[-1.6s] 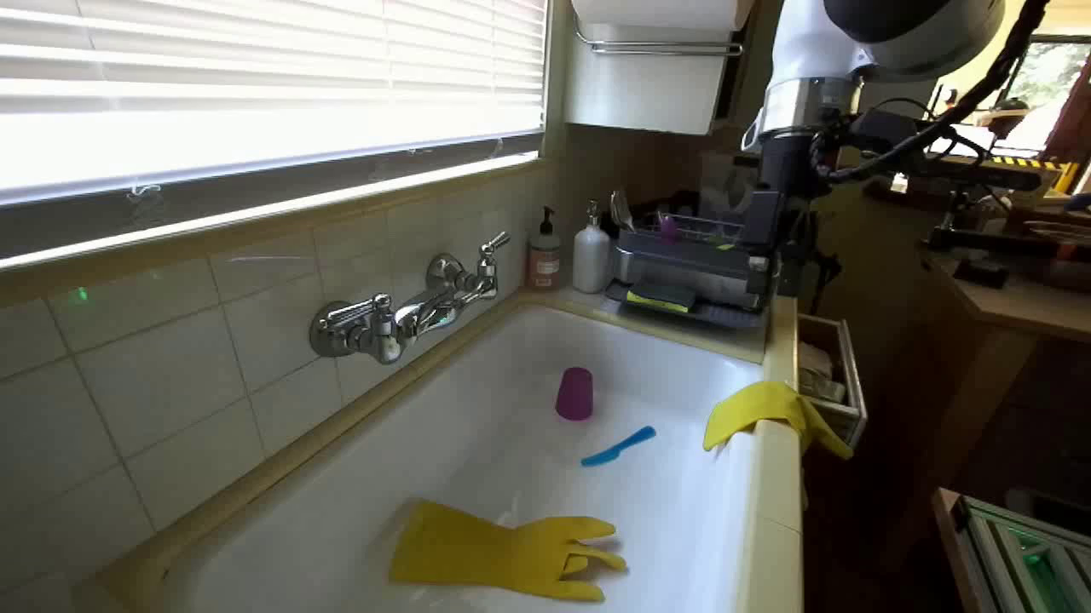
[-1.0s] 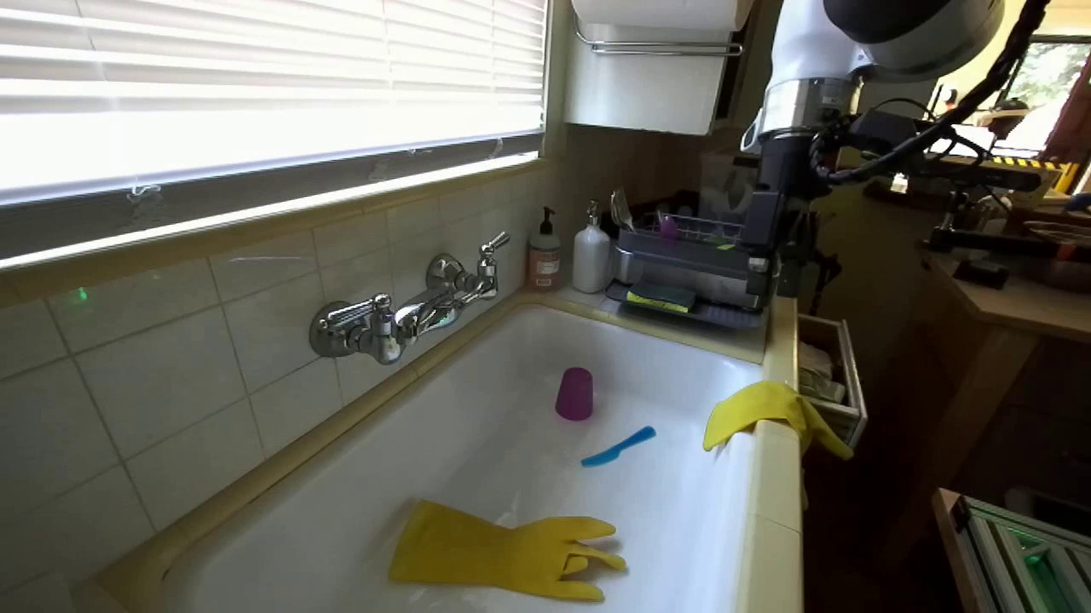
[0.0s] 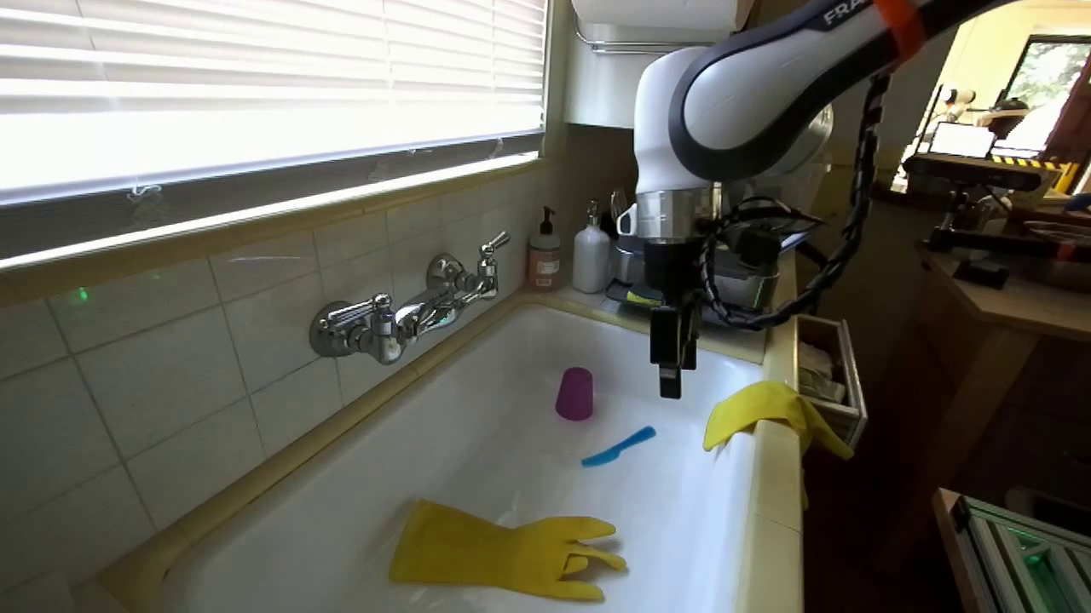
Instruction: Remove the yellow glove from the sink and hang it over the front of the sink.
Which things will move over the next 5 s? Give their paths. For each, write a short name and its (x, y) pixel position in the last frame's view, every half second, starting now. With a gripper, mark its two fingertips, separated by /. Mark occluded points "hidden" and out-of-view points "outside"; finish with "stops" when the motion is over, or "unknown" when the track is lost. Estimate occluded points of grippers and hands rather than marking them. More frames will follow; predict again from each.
gripper: (687, 369)/(673, 396) (682, 370)/(669, 396) (656, 395)/(646, 426) (600, 423)/(595, 460) (577, 434)/(575, 474) (571, 430)/(566, 470) (549, 436)/(539, 479) (538, 462)/(525, 508) (538, 466)/(524, 511) (518, 469)/(503, 515) (494, 483)/(479, 531)

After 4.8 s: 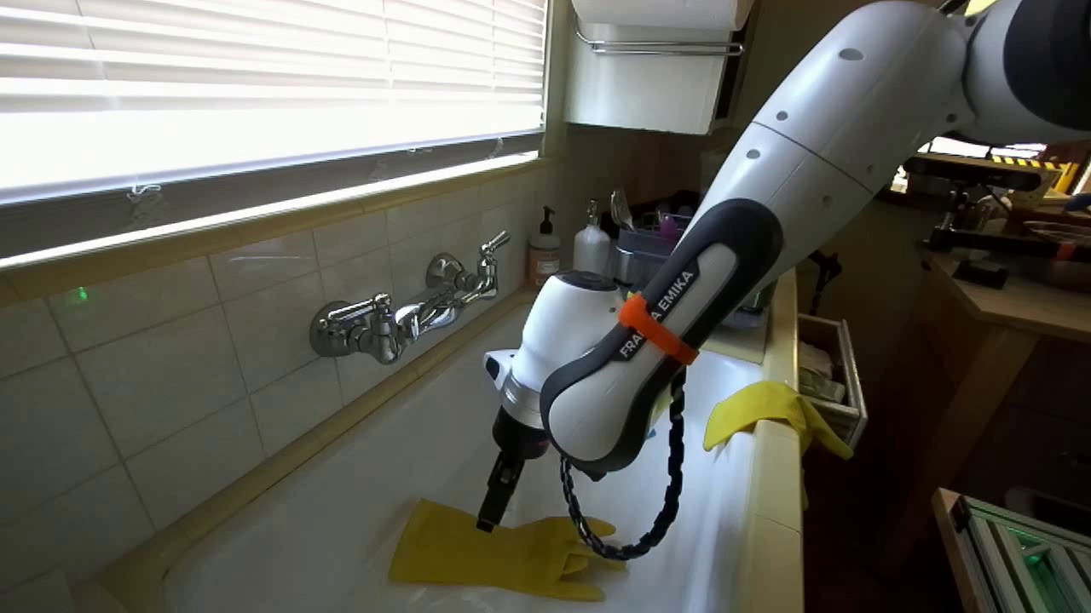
yellow rubber glove: (499, 553) (498, 553) (496, 553) (493, 553) (491, 551) (495, 545) (513, 531) (533, 518) (549, 492) (572, 465) (595, 438)
gripper: (501, 478)/(485, 526) (483, 490)/(467, 538) (465, 505)/(447, 553) (450, 521)/(437, 551) (437, 537)/(435, 539) (439, 534)/(438, 535) (455, 510)/(454, 511) (487, 488)/(487, 489) (517, 456)/(517, 458) (553, 427)/(553, 428) (587, 404)/(586, 405)

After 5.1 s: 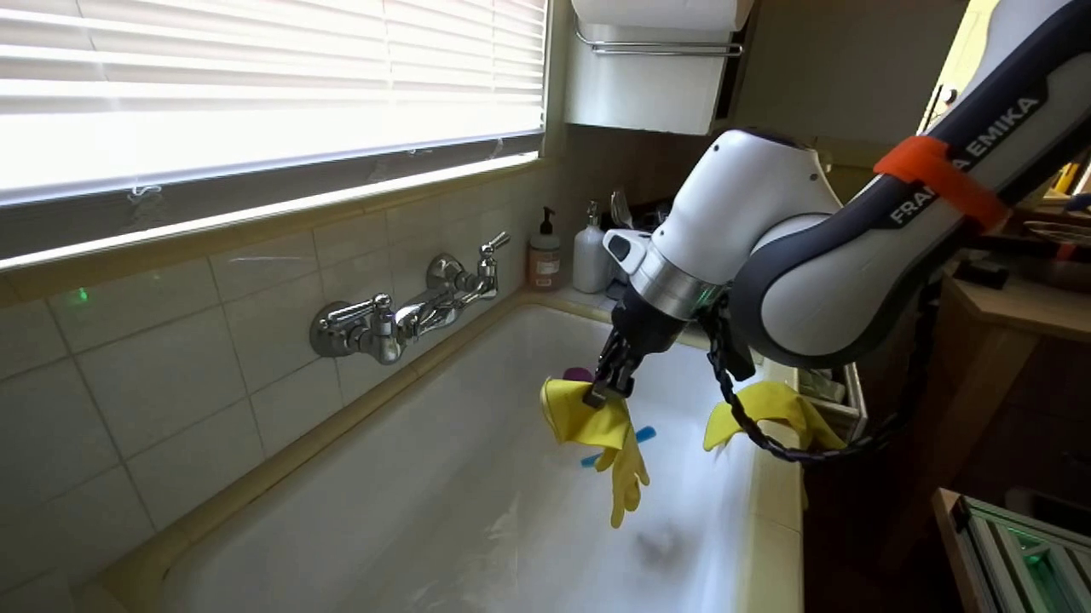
yellow rubber glove: (598, 434) (624, 427) (649, 419) (684, 417) (723, 412) (754, 402) (777, 389) (795, 382) (807, 388) (817, 411) (821, 447)
gripper: (589, 402)/(589, 403) (604, 386)/(604, 387) (641, 381)/(640, 382) (679, 378)/(679, 379) (719, 374)/(719, 375) (751, 361)/(751, 363) (775, 346)/(775, 347) (798, 335)/(797, 337) (802, 336)/(802, 336) (802, 362)/(801, 363) (802, 402)/(802, 403)

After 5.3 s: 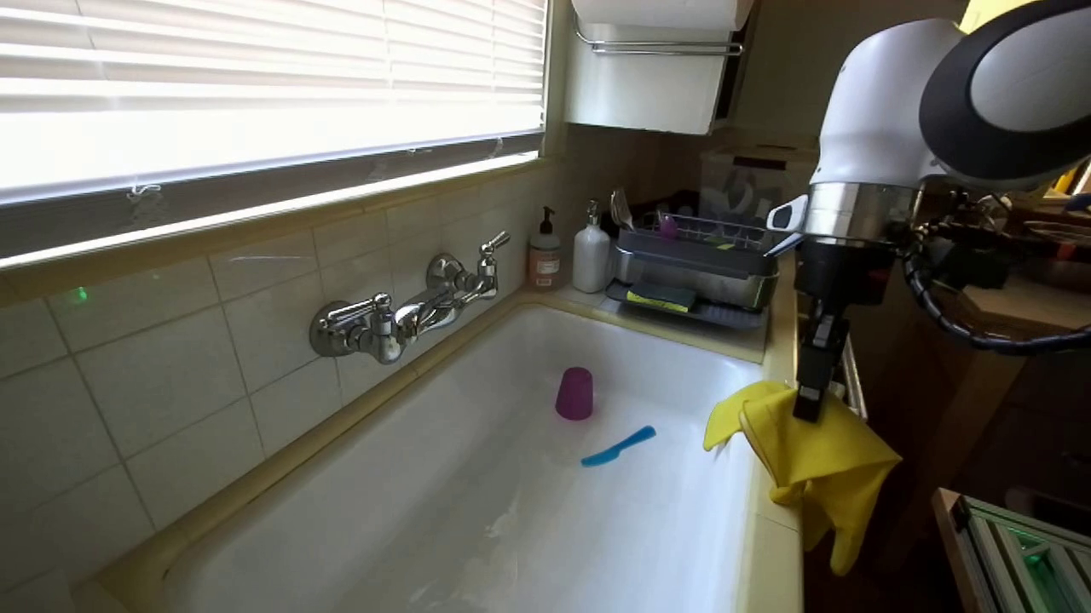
yellow rubber glove: (823, 465) (828, 476) (809, 463) (788, 452) (770, 454) (757, 465) (752, 477) (755, 481) (759, 484) stops
gripper: (805, 417)/(804, 418) (813, 437)/(812, 438) (791, 416)/(790, 417) (750, 404)/(749, 405) (724, 414)/(723, 415) (696, 432)/(695, 433) (683, 453)/(683, 454) (693, 457)/(690, 467) (702, 443)/(695, 474) (705, 427)/(694, 465) (711, 411)/(700, 450)

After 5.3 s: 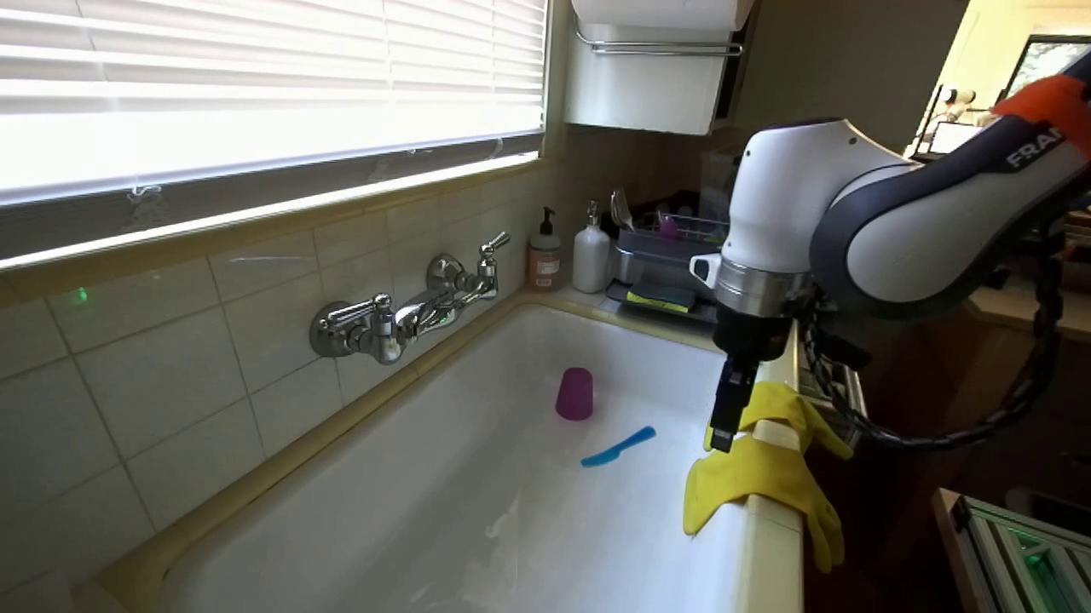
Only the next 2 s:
gripper: (732, 406)/(720, 447) (774, 396)/(760, 437) (797, 379)/(778, 419) (819, 371)/(795, 412) (823, 371)/(798, 412)

